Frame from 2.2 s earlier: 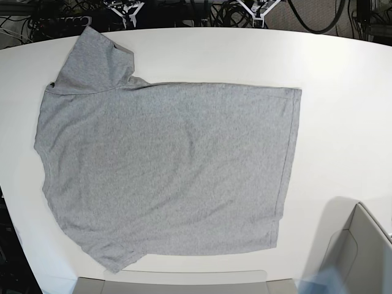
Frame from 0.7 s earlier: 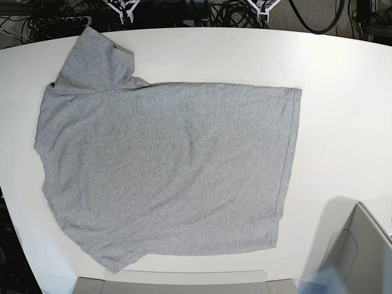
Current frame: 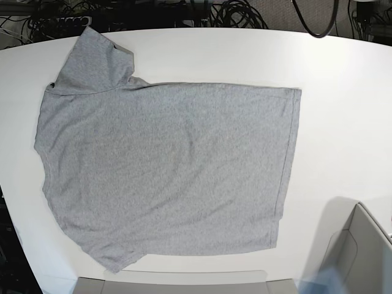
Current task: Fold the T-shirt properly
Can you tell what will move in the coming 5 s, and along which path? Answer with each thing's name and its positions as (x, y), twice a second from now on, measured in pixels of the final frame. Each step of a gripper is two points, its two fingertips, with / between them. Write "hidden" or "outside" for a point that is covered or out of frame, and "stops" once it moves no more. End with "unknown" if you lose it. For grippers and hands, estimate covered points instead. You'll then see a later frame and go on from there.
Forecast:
grey T-shirt: (161, 161) (161, 161) (161, 161) (161, 161) (161, 161) (161, 161) (161, 161) (161, 161) (161, 157) (162, 153) (168, 141)
robot's left gripper: outside (307, 21)/(307, 21) (304, 31)/(304, 31) (307, 42)/(302, 41) (307, 49)/(303, 48) (303, 81)/(291, 82) (308, 86)/(299, 91) (293, 91)/(284, 95) (270, 92)/(266, 94) (270, 85)/(269, 85) (293, 69)/(292, 70)
robot's right gripper: outside (92, 14)/(91, 14) (60, 56)/(50, 53) (53, 63)/(44, 59) (73, 66)/(65, 62) (82, 62)/(74, 59) (82, 60)/(75, 56) (85, 60)/(77, 56) (92, 65)/(86, 62) (74, 56)/(73, 55) (66, 41)/(65, 40)

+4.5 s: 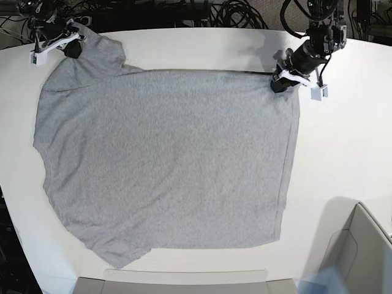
grey T-shirt: (162, 153) (168, 141) (174, 130) (173, 138) (174, 147) (174, 155) (174, 157) (174, 159) stops
robot's left gripper: (270, 85)/(269, 85) (293, 69)/(292, 70) (300, 53)/(299, 53) (300, 73)/(300, 73) (297, 89)/(296, 89) (297, 116)/(297, 116) (287, 129)/(286, 129) (286, 138)/(286, 138) (288, 139)/(287, 139) (294, 145)/(284, 148) (313, 154)/(305, 159)
robot's right gripper: (74, 56)/(73, 55) (66, 41)/(65, 40) (59, 45)/(58, 44) (55, 67)/(53, 67) (55, 93)/(54, 93) (58, 112)/(57, 112) (61, 129)/(60, 129) (63, 146)/(61, 146) (73, 160)/(71, 160) (78, 169)/(63, 169) (52, 179)/(39, 176)

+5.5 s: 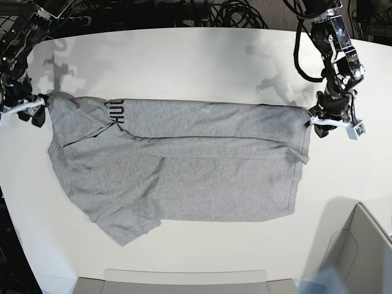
grey T-shirt: (174, 161) (174, 161) (174, 161) (174, 161) (174, 161) (171, 157) (171, 145) (181, 125) (183, 119) stops
robot's left gripper: (320, 131)/(311, 136) (310, 126)/(301, 130) (305, 115)/(294, 122) (311, 121)/(300, 128) (291, 116)/(288, 117) (295, 104)/(294, 104) (300, 84)/(299, 84) (314, 61)/(313, 61) (320, 55)/(314, 57) (340, 62)/(330, 65) (338, 98)/(328, 101)
robot's right gripper: (37, 130)/(25, 124) (47, 106)/(38, 99) (51, 113)/(43, 107) (49, 111)/(40, 105) (57, 112)/(55, 111) (44, 107)/(42, 106) (39, 94)/(38, 93) (48, 82)/(47, 81) (49, 79)/(47, 78) (48, 82)/(39, 81) (27, 140)/(16, 140)

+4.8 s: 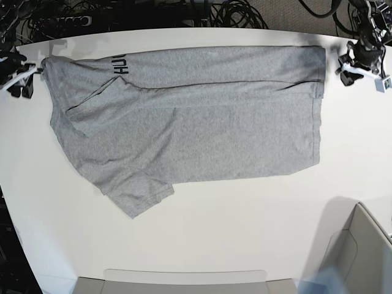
grey T-shirt: (183, 119) (184, 118) (184, 118) (189, 112) stops
robot's left gripper: (348, 73)/(338, 76) (332, 126)/(322, 129) (326, 129)/(317, 132) (327, 130)/(318, 133) (328, 136)/(319, 140) (328, 139)/(319, 143) (328, 139)/(318, 143) (305, 156)/(292, 158) (303, 156)/(294, 158) (303, 158)/(303, 158) (312, 150)/(312, 150)
robot's right gripper: (28, 92)/(18, 91) (64, 192)/(53, 195) (88, 170)/(78, 172) (79, 130)/(68, 132) (68, 188)/(57, 188) (91, 180)/(82, 180) (104, 178)/(95, 179) (105, 179)/(96, 179) (106, 179)/(97, 179) (104, 181)/(103, 181) (105, 187)/(104, 187)

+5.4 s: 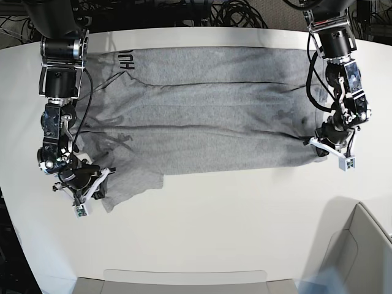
grey T-shirt: (188, 111) (187, 111) (186, 106) (183, 100) (183, 94) (184, 89) (183, 85) (183, 86) (183, 86) stops
robot's left gripper: (313, 150)/(313, 150) (314, 151)/(313, 151) (314, 140)/(313, 140) (313, 124)/(312, 124) (325, 114)/(324, 114) (324, 101)/(323, 100) (322, 88)/(321, 88) (322, 75)/(319, 75) (349, 77)/(339, 77) (338, 89)/(325, 89) (323, 76)/(311, 77)
robot's right gripper: (102, 196)/(101, 196) (89, 204)/(88, 204) (87, 185)/(86, 186) (63, 167)/(63, 167) (67, 154)/(66, 154) (66, 133)/(66, 133) (50, 111)/(49, 111) (60, 95)/(54, 99) (63, 92)/(54, 96) (64, 94)/(55, 98) (70, 87)/(61, 91)

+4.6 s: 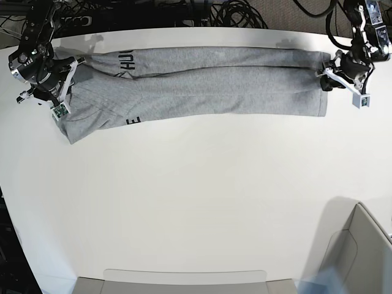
grey T-shirt: (183, 86) (183, 89) (183, 89) (200, 90) (192, 89) (185, 89) (178, 88) stops
robot's left gripper: (331, 83)/(319, 82) (323, 78)/(312, 79) (306, 70)/(303, 69) (331, 79)/(328, 79) (343, 93)/(341, 92) (308, 89)/(305, 88) (253, 90)/(251, 88) (225, 84)/(222, 82) (224, 87)/(221, 85) (219, 90)/(208, 83) (229, 87)/(224, 85)
robot's right gripper: (64, 92)/(55, 97) (69, 87)/(60, 92) (71, 92)/(62, 96) (71, 94)/(62, 98) (71, 97)/(63, 101) (73, 101)/(64, 105) (79, 101)/(70, 105) (79, 101)/(70, 105) (79, 101)/(70, 105) (79, 101)/(70, 105) (84, 107)/(75, 111)

